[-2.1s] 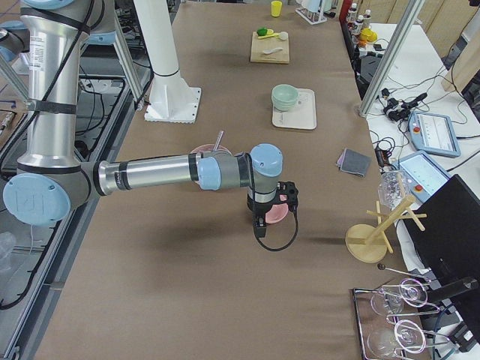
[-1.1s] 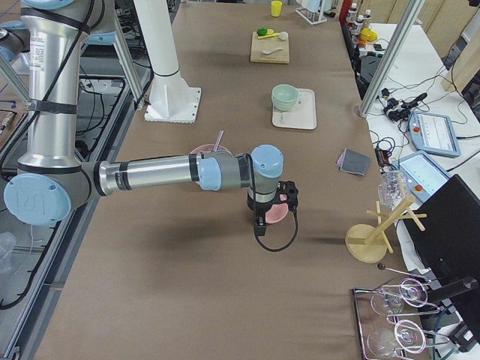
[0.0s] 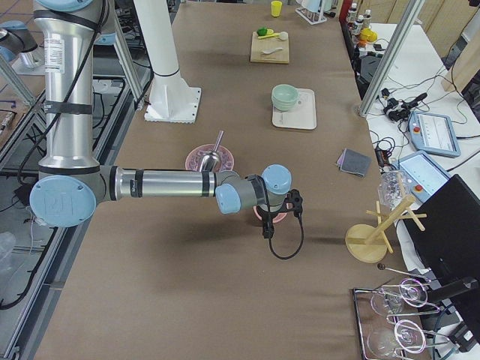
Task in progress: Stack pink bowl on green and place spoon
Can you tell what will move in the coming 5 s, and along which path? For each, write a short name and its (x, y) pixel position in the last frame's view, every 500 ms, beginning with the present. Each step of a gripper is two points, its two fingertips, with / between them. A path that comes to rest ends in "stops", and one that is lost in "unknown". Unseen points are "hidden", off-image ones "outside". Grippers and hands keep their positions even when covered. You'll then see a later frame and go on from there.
small pink bowl: (271, 209) (271, 209) (271, 209) (276, 203) (288, 176) (305, 124) (294, 101) (286, 85) (285, 90) stops
left gripper: (268, 238)/(269, 228) (272, 235)/(273, 226) (276, 231)/(277, 222) (279, 223)/(280, 214) (286, 194)/(288, 187) (296, 140)/(299, 135) (286, 112)/(290, 109) (279, 93)/(283, 91) (279, 96)/(283, 94) (281, 98)/(284, 96) (283, 100)/(286, 98)
right gripper: outside outside outside outside outside (266, 14)/(268, 14) (268, 18)/(271, 17) (271, 22)/(273, 22) (273, 28)/(275, 27) (274, 36)/(276, 34) (274, 46)/(276, 44)

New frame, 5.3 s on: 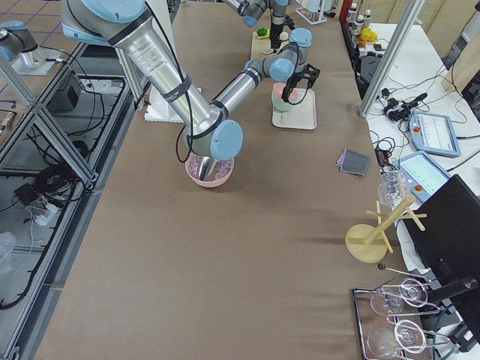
white spoon: (272, 50) (277, 56) (281, 62) (285, 69) (288, 76) (289, 83) (291, 90) stops
left gripper: (285, 102)/(288, 99) (284, 124)/(287, 120) (284, 146)/(286, 141) (283, 168)/(284, 162) (282, 183)/(283, 176) (280, 196)/(281, 189) (279, 210)/(280, 203) (279, 222)/(279, 214) (280, 233)/(279, 226) (280, 245)/(278, 237) (269, 249)/(267, 241)
right gripper: (274, 52)/(276, 50) (278, 58)/(280, 56) (283, 64)/(285, 62) (288, 70)/(289, 68) (284, 61)/(286, 59) (280, 51)/(282, 50) (276, 41)/(278, 40) outside outside outside outside

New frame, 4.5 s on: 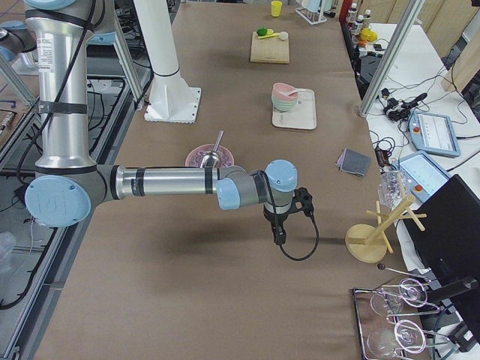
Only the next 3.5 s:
left gripper: (281, 245)/(278, 237) (269, 249)/(267, 241) (258, 253)/(256, 244) (258, 253)/(256, 244) (262, 251)/(260, 242) (265, 249)/(263, 240) (265, 246)/(264, 238) (265, 245)/(264, 236)

